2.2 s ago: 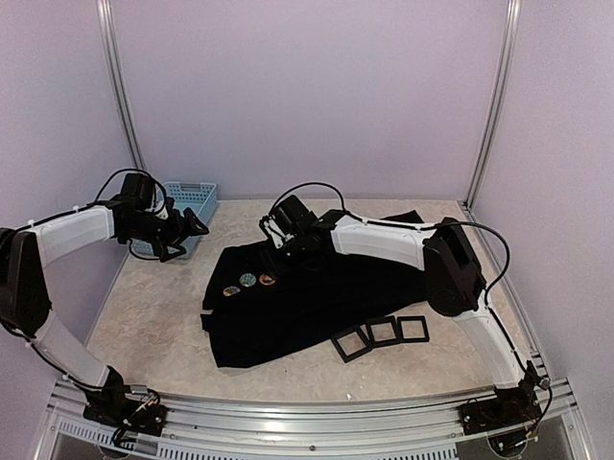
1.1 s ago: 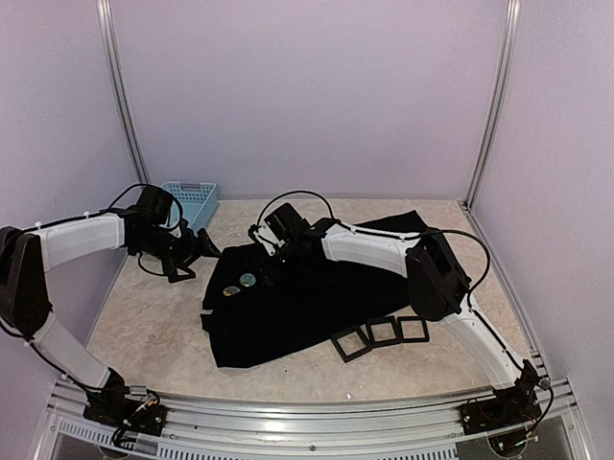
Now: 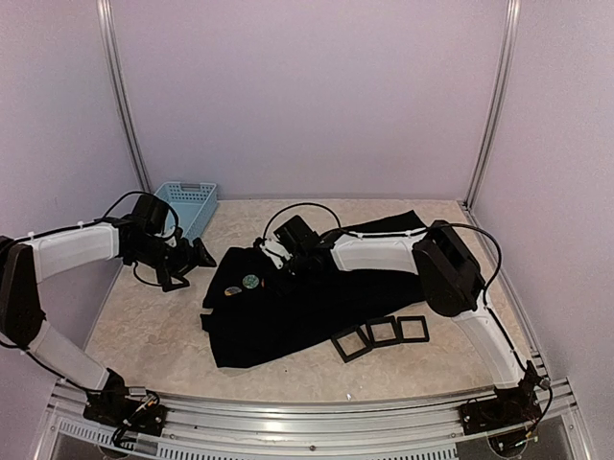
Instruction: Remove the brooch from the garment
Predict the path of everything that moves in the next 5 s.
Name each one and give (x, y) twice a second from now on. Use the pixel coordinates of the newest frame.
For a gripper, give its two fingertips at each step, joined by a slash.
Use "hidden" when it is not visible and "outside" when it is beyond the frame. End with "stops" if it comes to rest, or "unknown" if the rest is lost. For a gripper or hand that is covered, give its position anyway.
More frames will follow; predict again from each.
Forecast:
green round brooch: (250, 282) (257, 284) (257, 284) (257, 284) (254, 287) (251, 291) (249, 292) (249, 291) (260, 283) (269, 279) (269, 280)
blue and yellow round brooch: (233, 290) (238, 291) (238, 291) (238, 291) (236, 296) (234, 301) (233, 303) (234, 302) (242, 291) (249, 282) (249, 282)
orange-red round brooch: (269, 283) (275, 288) (274, 288) (274, 288) hidden hidden hidden hidden hidden hidden (288, 275)
robot's left gripper: (189, 283)/(215, 264) (190, 286)/(216, 266) (209, 278)/(232, 265) (217, 282)/(233, 277) (228, 285)/(228, 285) (220, 300)/(220, 300) (220, 301)/(220, 301) (218, 298)/(219, 297) (205, 283)/(219, 277) (215, 263)/(242, 251) (217, 272)/(243, 259)
robot's right gripper: (267, 290)/(280, 279) (270, 290)/(290, 274) (272, 286)/(292, 270) (273, 287)/(293, 271) (272, 287)/(293, 271) (264, 296)/(284, 278) (260, 298)/(279, 279) (262, 295)/(276, 282) (279, 283)/(293, 276) (277, 279)/(298, 270) (274, 262)/(294, 249)

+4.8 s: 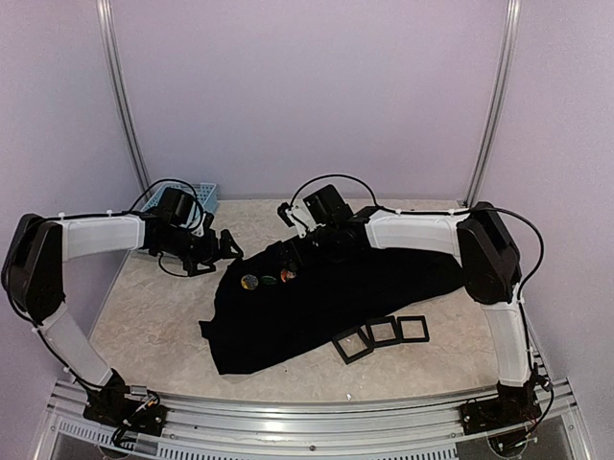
green round brooch: (269, 280) (269, 280) hidden (268, 280) (268, 277) (270, 280) (270, 275) (274, 280) (287, 297) stops
blue and yellow round brooch: (249, 282) (249, 282) (249, 282) (249, 282) (249, 282) (252, 284) (252, 285) (256, 288) (262, 295) stops
orange-red round brooch: (288, 275) (288, 275) hidden hidden (287, 277) hidden (285, 279) (286, 283) (286, 303) hidden hidden
robot's left gripper: (215, 268)/(242, 254) (218, 267)/(244, 254) (217, 269)/(243, 255) (213, 268)/(240, 254) (214, 261)/(239, 249) (225, 258)/(249, 249) (233, 268)/(253, 258) (255, 275)/(261, 271) (252, 268)/(252, 267) (248, 262)/(248, 262) (248, 275)/(248, 275)
robot's right gripper: (276, 262)/(298, 251) (263, 273)/(278, 260) (262, 280)/(272, 271) (266, 278)/(267, 277) (275, 275)/(276, 275) (268, 274)/(268, 275) (268, 271)/(268, 271) (269, 273)/(270, 274) (279, 252)/(289, 254) (290, 272)/(309, 269) (292, 282)/(311, 291)

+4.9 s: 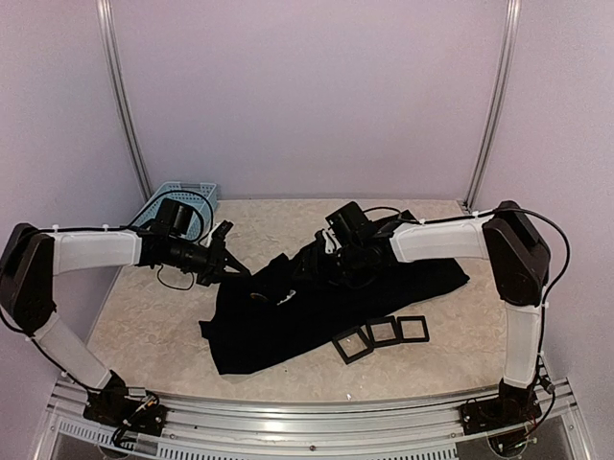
green round brooch: (286, 298) (285, 299) (284, 300) (282, 300) (283, 297) (285, 264) (283, 246) (274, 250) (273, 259) stops
blue and yellow round brooch: (259, 297) (258, 298) (258, 298) (257, 299) (257, 298) (266, 277) (268, 264) (263, 268) (264, 276) stops
orange-red round brooch: hidden hidden hidden hidden hidden (288, 277) (288, 262) (282, 263) (282, 270) stops
robot's left gripper: (248, 274)/(248, 274) (248, 279)/(248, 279) (247, 278)/(248, 278) (248, 279)/(248, 278) (235, 279)/(249, 269) (236, 237)/(251, 223) (253, 246)/(261, 234) (265, 250)/(268, 245) (267, 255)/(269, 252) (268, 264)/(270, 260) (270, 262)/(270, 261)
robot's right gripper: (293, 278)/(313, 286) (280, 289)/(294, 297) (285, 300)/(296, 307) (284, 299)/(288, 301) (288, 294)/(289, 294) (291, 264)/(292, 264) (289, 248)/(289, 248) (283, 251)/(283, 251) (282, 259)/(282, 259) stops

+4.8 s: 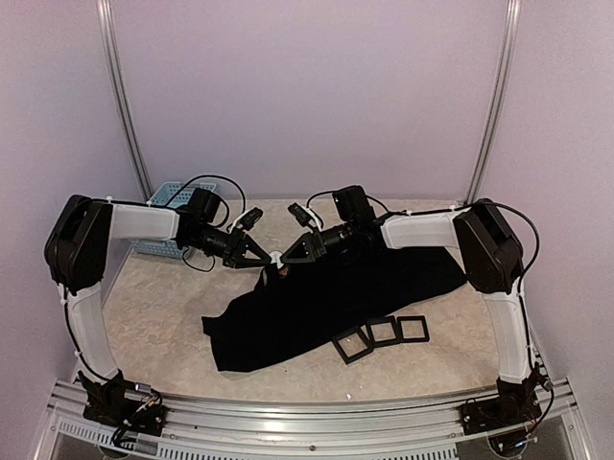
robot's right gripper: (283, 260)/(283, 260) (282, 260)/(283, 261) (281, 260)/(285, 263) (280, 259)/(283, 261) (279, 264)/(281, 266) (278, 263)/(279, 264) (277, 265)/(277, 265) (276, 268)/(276, 269) (276, 272)/(276, 273) (277, 274)/(278, 276) (286, 265)/(292, 270)

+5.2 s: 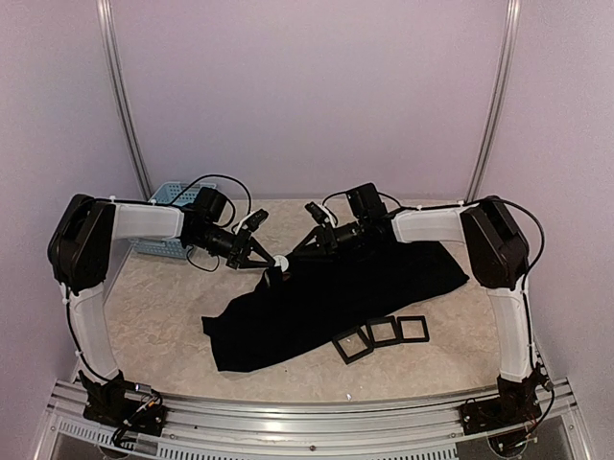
green round brooch: (280, 264) (279, 263) (278, 263) (279, 265) (283, 268) (287, 270) (291, 272) (297, 275) (307, 275) (315, 255) (301, 227)
blue and yellow round brooch: (267, 279) (267, 278) (266, 279) (266, 280) hidden hidden (272, 281) (269, 277) (258, 274) (250, 277) (250, 277)
robot's left gripper: (274, 264)/(274, 264) (273, 263)/(273, 263) (273, 263)/(274, 263) (257, 269)/(270, 264) (255, 289)/(275, 293) (264, 290)/(275, 294) (269, 294)/(269, 295) (267, 288)/(267, 289) (255, 283)/(255, 283) (217, 256)/(244, 254) (240, 210)/(253, 202)
robot's right gripper: (294, 254)/(300, 259) (286, 255)/(290, 259) (283, 264)/(284, 265) (283, 268)/(284, 268) (288, 273)/(288, 273) (289, 272)/(290, 272) (294, 274)/(295, 274) (300, 273)/(301, 272) (316, 285)/(317, 285) (322, 252)/(323, 252) (306, 228)/(307, 228)

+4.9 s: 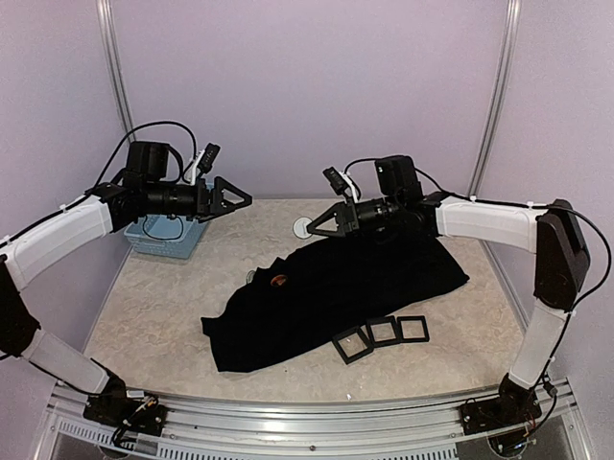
green round brooch: (303, 228) (286, 222) (285, 226) (284, 231) (280, 226) (278, 218) (277, 217) (277, 218) (277, 218) (277, 219) (279, 225)
robot's left gripper: (235, 207)/(251, 200) (269, 233)/(272, 224) (274, 232)/(275, 227) (277, 232)/(277, 232) (274, 228)/(274, 228) (270, 219)/(270, 218) (270, 218)/(270, 218) (271, 220)/(271, 219) (272, 221)/(272, 220) (272, 222)/(272, 221) (274, 227)/(274, 227)
robot's right gripper: (308, 230)/(309, 230) (293, 224)/(293, 224) (290, 230)/(290, 230) (289, 233)/(289, 233) (288, 230)/(292, 234) (282, 225)/(287, 228) (280, 224)/(284, 227) (278, 224)/(280, 226) (276, 223)/(278, 225) (276, 224)/(277, 225) (278, 230)/(279, 231)

